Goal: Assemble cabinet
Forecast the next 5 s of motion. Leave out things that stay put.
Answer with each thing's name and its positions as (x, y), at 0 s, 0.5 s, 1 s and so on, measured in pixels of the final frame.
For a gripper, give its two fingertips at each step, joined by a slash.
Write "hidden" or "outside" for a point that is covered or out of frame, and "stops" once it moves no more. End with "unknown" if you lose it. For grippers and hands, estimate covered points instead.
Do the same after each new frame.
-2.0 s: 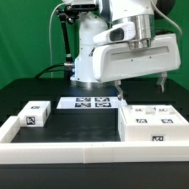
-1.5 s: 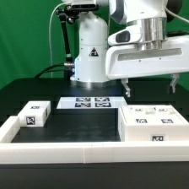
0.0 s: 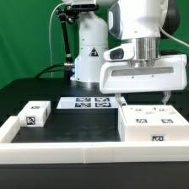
white cabinet with two doors: (154, 125) (154, 125) (154, 125) (154, 125) (154, 125) (154, 125) (154, 125) (154, 125) (154, 123) (154, 122) (154, 119)
gripper: (126, 112)/(160, 110) (123, 120)/(156, 119) (123, 121)/(156, 119) (128, 121)/(161, 120) (126, 122)/(159, 121) (124, 124)/(158, 122) (126, 124)/(159, 122) (134, 124)/(151, 123) (142, 124)/(142, 124) (143, 118)/(143, 118) (144, 108)/(144, 108)

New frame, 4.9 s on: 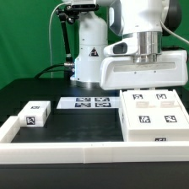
white cabinet with two doors: (154, 119) (154, 119) (153, 116) (152, 113) (152, 111) (152, 110) (153, 109) stops
gripper: (144, 108)/(144, 107) (143, 108)/(143, 108) (142, 94)/(142, 94) (140, 97)/(140, 97) (141, 85)/(141, 85) (141, 84)/(141, 84) (142, 75)/(142, 75) (143, 75)/(143, 75) (146, 68)/(146, 68) (144, 71)/(144, 71) (142, 69)/(142, 69)

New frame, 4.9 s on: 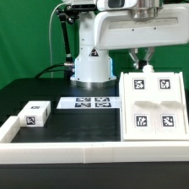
white cabinet with two doors: (154, 108) (156, 110) (156, 109) (149, 117) (147, 119) stops
gripper: (141, 69)/(141, 69) (142, 74)/(142, 74) (143, 71)/(143, 71) (145, 68)/(145, 68) (142, 68)/(148, 68) (126, 70)/(157, 68) (122, 73)/(156, 71) (122, 80)/(153, 78) (121, 93)/(151, 92) (120, 105)/(149, 104) (120, 108)/(151, 107)

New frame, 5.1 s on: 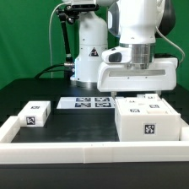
gripper: (120, 108)/(151, 107) (121, 112)/(151, 111) (124, 113)/(156, 112) (123, 114)/(154, 113) (122, 115)/(153, 113) (122, 111)/(153, 110) (118, 112)/(148, 110) (119, 113)/(149, 112) (120, 114)/(150, 113) (126, 116)/(156, 115) (128, 117)/(153, 115)

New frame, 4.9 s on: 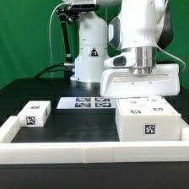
white cabinet with two doors: (148, 119) (148, 118) (148, 117) (149, 108) (148, 108) (148, 106) (147, 105) (146, 103) (146, 104) (143, 108) (143, 108)
gripper: (126, 117)/(156, 115) (136, 116)/(145, 115) (136, 112)/(145, 112) (136, 92)/(145, 91) (134, 96)/(143, 96) (135, 84)/(144, 83) (134, 82)/(144, 82) (133, 76)/(142, 75) (134, 74)/(144, 73) (133, 72)/(141, 72) (124, 73)/(149, 71)

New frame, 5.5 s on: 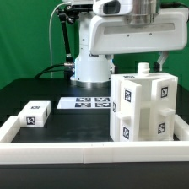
white rectangular cabinet top: (35, 114) (35, 114) (35, 114) (35, 114) (35, 114) (35, 114) (35, 114) (35, 114) (39, 113) (51, 93) (62, 77)
gripper: (116, 75)/(152, 73) (73, 81)/(106, 79) (36, 88)/(69, 88) (37, 88)/(70, 88) (12, 97)/(44, 96) (15, 103)/(47, 101) (19, 110)/(51, 108) (19, 113)/(50, 112) (24, 113)/(46, 112) (27, 107)/(49, 106) (53, 74)/(76, 72)

